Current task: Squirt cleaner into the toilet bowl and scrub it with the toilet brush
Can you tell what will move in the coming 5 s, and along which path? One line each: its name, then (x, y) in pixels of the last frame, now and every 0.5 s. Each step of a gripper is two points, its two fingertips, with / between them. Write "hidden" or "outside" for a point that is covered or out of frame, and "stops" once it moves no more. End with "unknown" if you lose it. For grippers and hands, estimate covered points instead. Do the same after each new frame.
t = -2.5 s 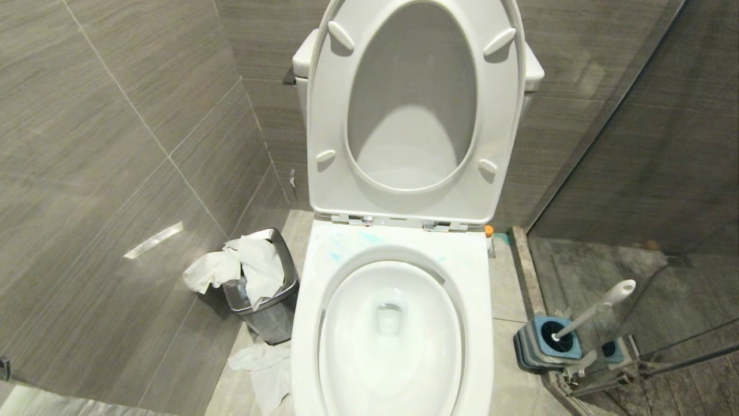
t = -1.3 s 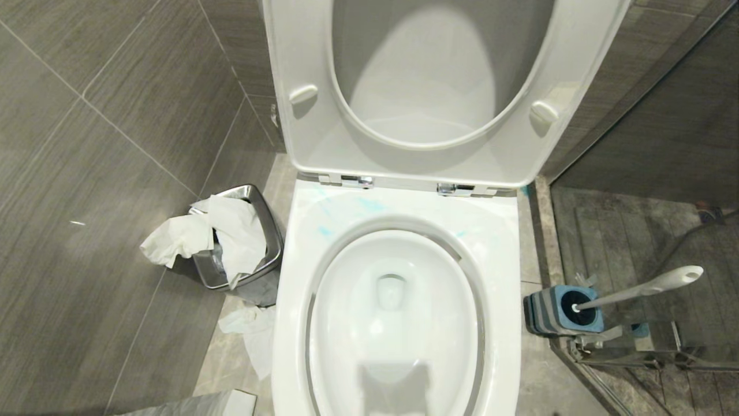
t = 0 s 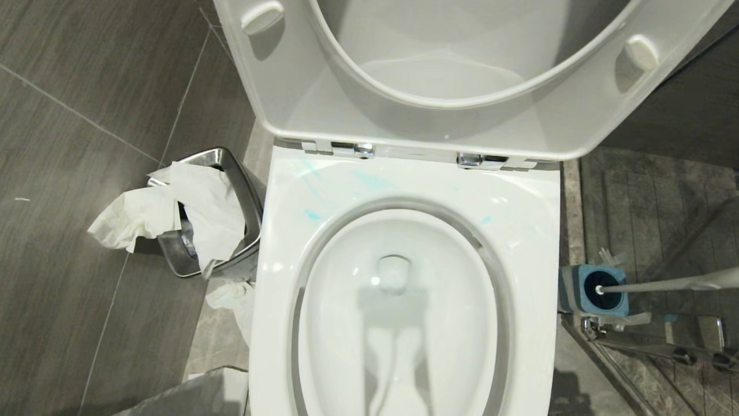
robot's right gripper: outside outside outside (661, 312)/(662, 312) (589, 242)/(590, 242) (566, 246)/(566, 246) (549, 239)/(550, 239) (525, 228)/(548, 228) (507, 202)/(542, 198) (498, 193)/(536, 188) (495, 184)/(536, 178)

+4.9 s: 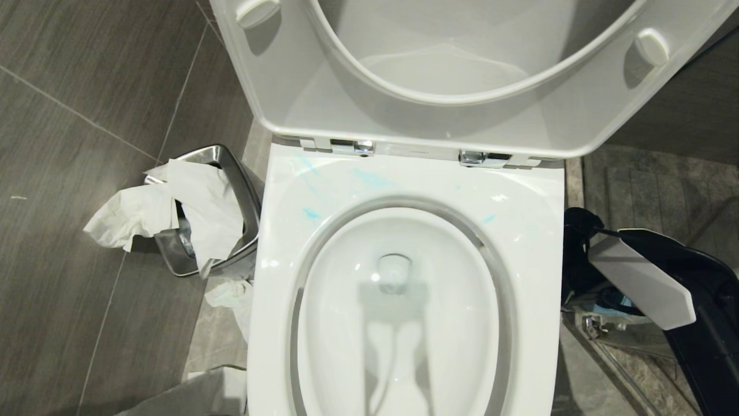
robot's right gripper: (495, 186)/(536, 180) (494, 179)/(535, 173) (493, 174)/(536, 168) (490, 176)/(532, 169) (491, 177)/(533, 170) (501, 177)/(528, 172) (504, 176)/(524, 173) (502, 187)/(522, 184) (510, 198)/(511, 198) (514, 200)/(515, 199) (516, 196)/(520, 196)

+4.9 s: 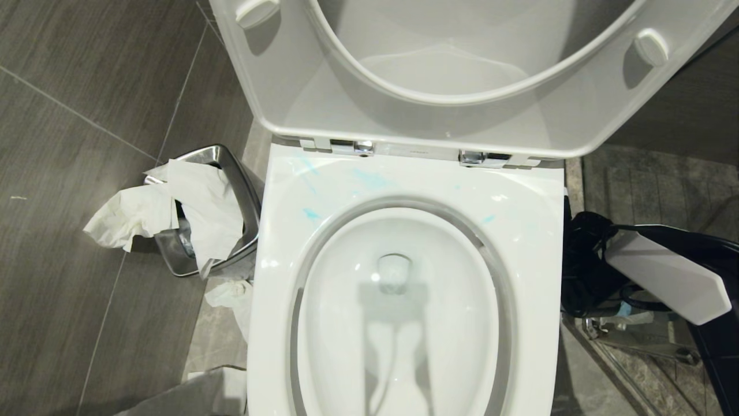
robot's right gripper: (517, 196)/(519, 196) (502, 207)/(527, 202) (496, 194)/(531, 187) (497, 176)/(538, 169) (495, 172)/(537, 163) (493, 174)/(535, 165) (492, 175)/(534, 167) (492, 175)/(534, 166) (500, 174)/(525, 169) (503, 175)/(523, 171) (504, 183)/(523, 178)

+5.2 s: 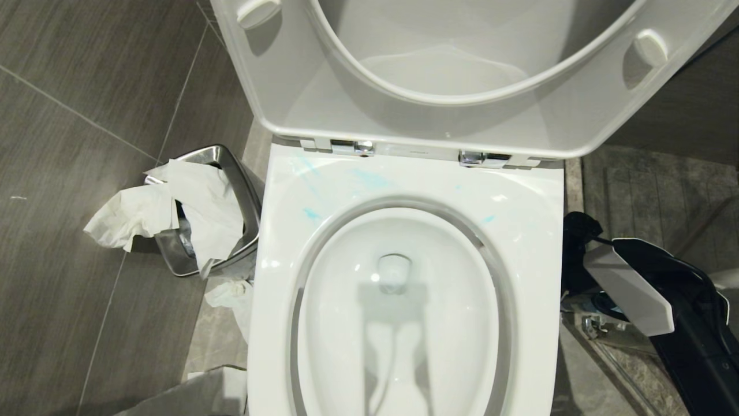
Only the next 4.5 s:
robot's right gripper: (504, 186)/(523, 182) (505, 196)/(524, 191) (507, 200)/(526, 195) (503, 213)/(533, 206) (509, 236)/(546, 228) (513, 257)/(554, 248) (502, 234)/(541, 225) (496, 215)/(535, 207) (495, 197)/(535, 188) (488, 196)/(527, 184)

